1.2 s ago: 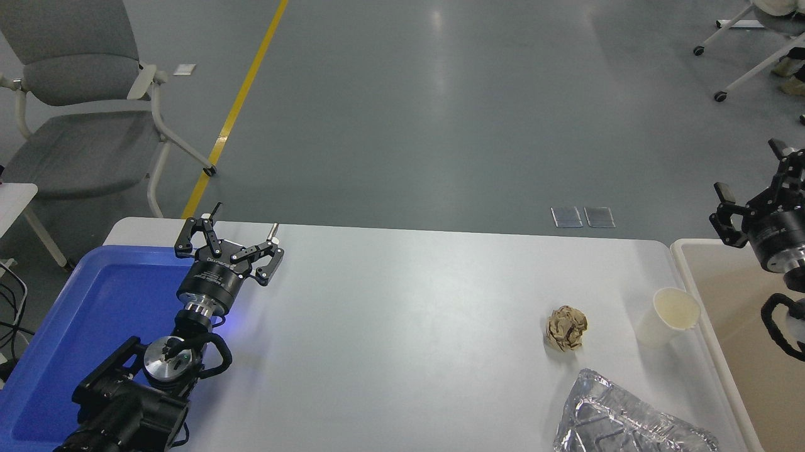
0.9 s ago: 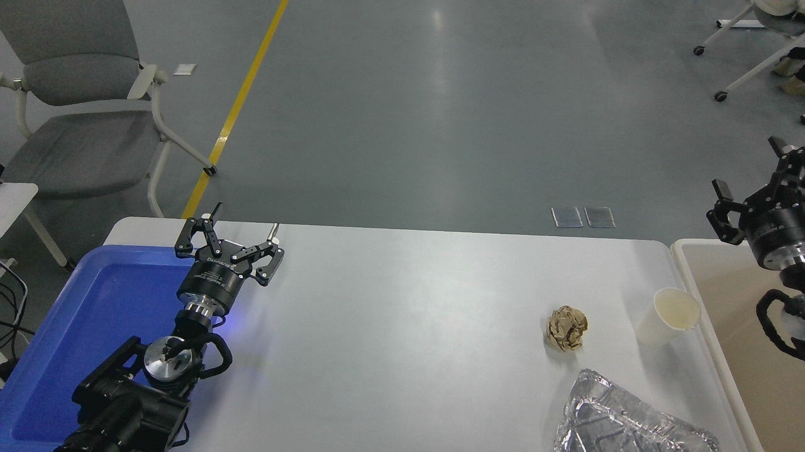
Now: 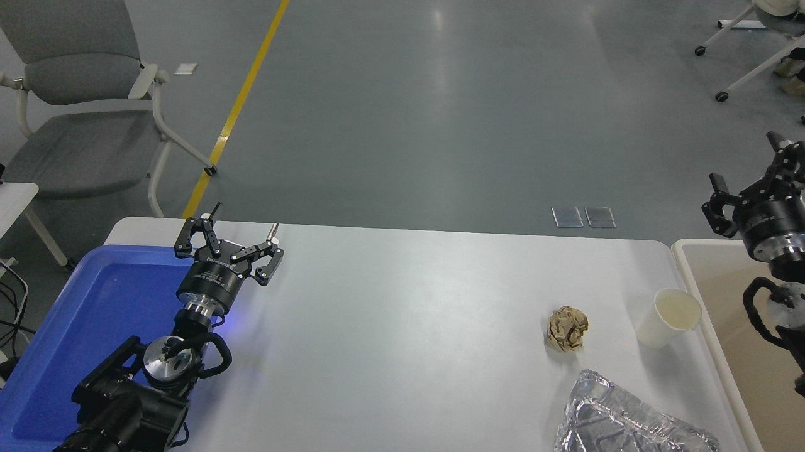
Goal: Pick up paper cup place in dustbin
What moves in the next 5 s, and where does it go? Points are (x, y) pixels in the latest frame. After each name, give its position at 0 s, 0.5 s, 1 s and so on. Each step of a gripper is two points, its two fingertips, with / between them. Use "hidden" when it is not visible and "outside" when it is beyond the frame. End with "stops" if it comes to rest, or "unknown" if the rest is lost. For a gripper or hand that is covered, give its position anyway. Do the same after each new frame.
robot's right gripper: (775, 138)/(720, 177) outside/(803, 183) outside (758, 169)/(803, 196) (683, 209)/(740, 203) (663, 261)/(716, 252) (674, 293)/(728, 289) (686, 301)/(741, 300) (676, 306)/(716, 306) (686, 312)/(686, 312) (689, 301)/(689, 301)

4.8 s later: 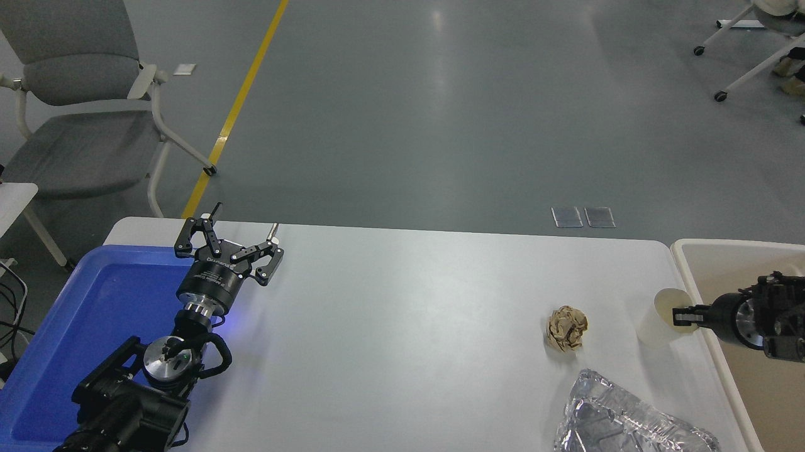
white paper cup: (668, 316) (685, 290) (735, 214) (767, 167) (804, 163) hidden hidden (799, 350) hidden hidden hidden
robot's right gripper: (684, 309)/(684, 309) (704, 285)/(704, 285) (761, 213)/(761, 213) (790, 159)/(790, 159) outside outside outside outside outside outside outside

